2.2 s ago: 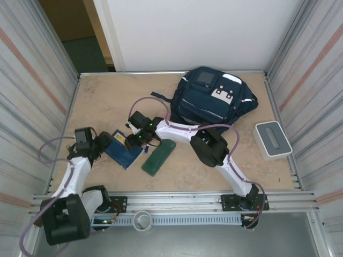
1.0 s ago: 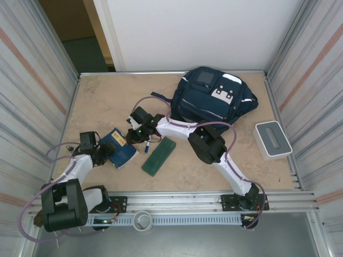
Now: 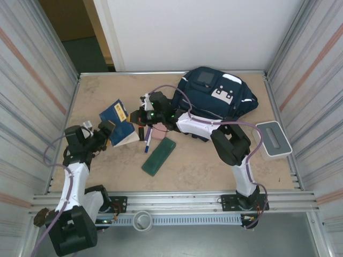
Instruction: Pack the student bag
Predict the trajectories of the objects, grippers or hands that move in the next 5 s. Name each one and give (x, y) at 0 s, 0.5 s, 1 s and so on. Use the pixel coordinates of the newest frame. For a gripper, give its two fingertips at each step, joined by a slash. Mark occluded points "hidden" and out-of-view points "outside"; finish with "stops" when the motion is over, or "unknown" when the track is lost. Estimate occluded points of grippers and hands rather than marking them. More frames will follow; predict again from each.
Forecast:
blue book with yellow label: (119, 123) (117, 115) (123, 113) (137, 104) (148, 107) (151, 109) (166, 117) (187, 111) (202, 102) hidden hidden
robot's left gripper: (111, 136)/(115, 125) (114, 129)/(116, 122) (117, 123)/(117, 122) (127, 112)/(128, 111) (138, 115)/(139, 114) (141, 116)/(142, 116) (154, 123)/(155, 122) (177, 113)/(178, 112) (194, 102)/(195, 101) (183, 112)/(189, 108) (151, 119)/(160, 116)
robot's right gripper: (128, 120)/(128, 120) (129, 114)/(129, 114) (136, 115)/(136, 115) (168, 104)/(176, 105) (190, 114)/(200, 110) (192, 112)/(196, 110) (200, 87)/(200, 87) (200, 82)/(201, 82) (199, 82)/(200, 82) (200, 88)/(200, 88) (199, 105)/(203, 105)

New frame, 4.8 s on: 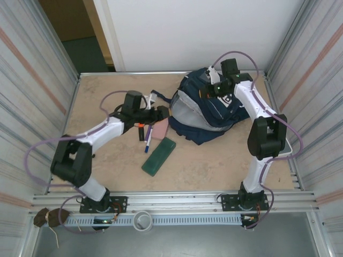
navy backpack: (209, 105) (210, 106) (213, 105) (209, 106) (204, 106) (203, 106) (199, 96) (196, 93) (196, 93) (195, 93) (199, 90)
robot's left gripper: (164, 118)/(171, 115) (157, 119)/(167, 116) (178, 120)/(187, 118) (211, 135)/(219, 136) (172, 110)/(181, 112) (167, 108)/(175, 107) (181, 117)/(188, 118) (183, 125)/(189, 131) (175, 110)/(176, 120) (177, 113)/(176, 116) (181, 109)/(181, 109)
robot's right gripper: (200, 95)/(201, 95) (215, 106)/(226, 108) (228, 107)/(240, 114) (225, 87)/(235, 93) (211, 92)/(225, 95) (214, 120)/(225, 124) (219, 96)/(225, 100) (214, 92)/(222, 95) (211, 102)/(222, 104) (212, 113)/(223, 116) (198, 120)/(208, 118)

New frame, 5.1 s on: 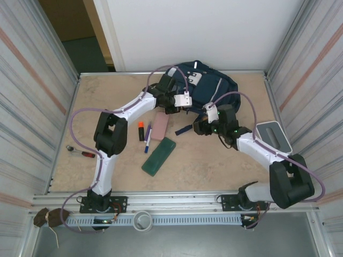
navy backpack: (200, 89) (202, 89) (202, 89) (202, 89) (202, 89) (202, 89) (203, 89) (203, 89) (203, 89) (200, 92) (194, 94)
robot's left gripper: (181, 107)/(181, 108) (181, 107)/(181, 107) (181, 107)/(181, 107) (181, 106)/(181, 107) (181, 105)/(181, 106) (181, 105)/(181, 106) (181, 105)/(182, 105) (182, 105)/(182, 105) (184, 108)/(184, 108) (180, 108)/(180, 109) (175, 106)/(177, 116)
robot's right gripper: (195, 124)/(204, 120) (185, 122)/(193, 117) (184, 113)/(191, 109) (190, 109)/(190, 109) (200, 113)/(200, 113) (187, 114)/(194, 111) (185, 108)/(192, 105) (189, 106)/(189, 106) (199, 113)/(199, 113) (222, 120)/(222, 120) (211, 120)/(211, 120)

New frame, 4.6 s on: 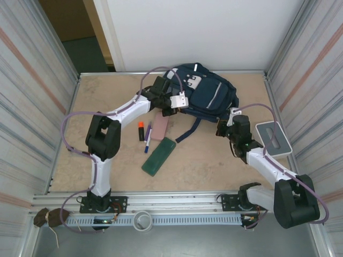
navy backpack: (199, 92) (193, 94) (189, 95) (189, 95) (189, 95) (189, 95) (189, 95) (189, 95) (187, 94) (183, 94) (183, 93)
robot's left gripper: (179, 108)/(179, 108) (180, 106)/(181, 118) (194, 116)/(194, 125) (193, 120)/(193, 120) (192, 119)/(192, 120) (193, 119)/(193, 119) (193, 118)/(193, 119) (192, 118)/(192, 119) (187, 117)/(187, 117) (182, 115)/(182, 115) (183, 115)/(183, 116)
robot's right gripper: (220, 121)/(220, 121) (209, 120)/(209, 120) (205, 120)/(205, 120) (203, 119)/(203, 119) (199, 119)/(200, 119) (197, 119)/(200, 120) (196, 119)/(199, 120) (197, 119)/(197, 119) (213, 120)/(213, 120) (200, 124)/(205, 124) (191, 119)/(198, 118)

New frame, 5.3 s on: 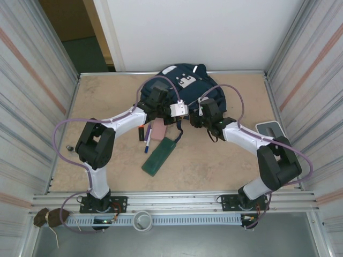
navy backpack: (183, 93) (183, 93) (181, 94) (179, 95) (177, 95) (176, 95) (176, 95) (175, 95) stops
robot's left gripper: (183, 116)/(183, 116) (184, 116)/(184, 116) (184, 116)/(184, 116) (181, 112)/(181, 119) (192, 114)/(193, 125) (190, 117)/(190, 120) (189, 118)/(189, 119) (179, 117)/(179, 117) stops
robot's right gripper: (193, 116)/(199, 116) (197, 116)/(199, 115) (207, 116)/(209, 115) (208, 121)/(209, 121) (199, 120)/(200, 120) (198, 122)/(200, 122) (203, 122)/(204, 122) (206, 124)/(206, 124) (193, 118)/(198, 116) (188, 117)/(193, 114) (188, 117)/(189, 116)

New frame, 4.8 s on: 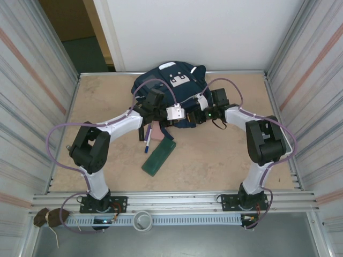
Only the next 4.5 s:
navy backpack: (173, 94) (173, 94) (173, 94) (171, 95) (170, 96) (171, 99) (172, 101) (172, 103) stops
robot's left gripper: (180, 118)/(180, 118) (180, 117)/(180, 118) (180, 117)/(180, 117) (181, 113)/(182, 120) (186, 113)/(187, 118) (186, 114)/(186, 121) (183, 120)/(183, 121) (171, 113)/(173, 120) (182, 118)/(182, 126) (172, 119)/(172, 120)
robot's right gripper: (187, 117)/(191, 115) (191, 117)/(191, 117) (202, 116)/(202, 116) (196, 115)/(197, 115) (192, 119)/(192, 119) (193, 120)/(193, 120) (200, 121)/(200, 121) (196, 122)/(196, 122) (187, 123)/(187, 123) (199, 118)/(199, 118)

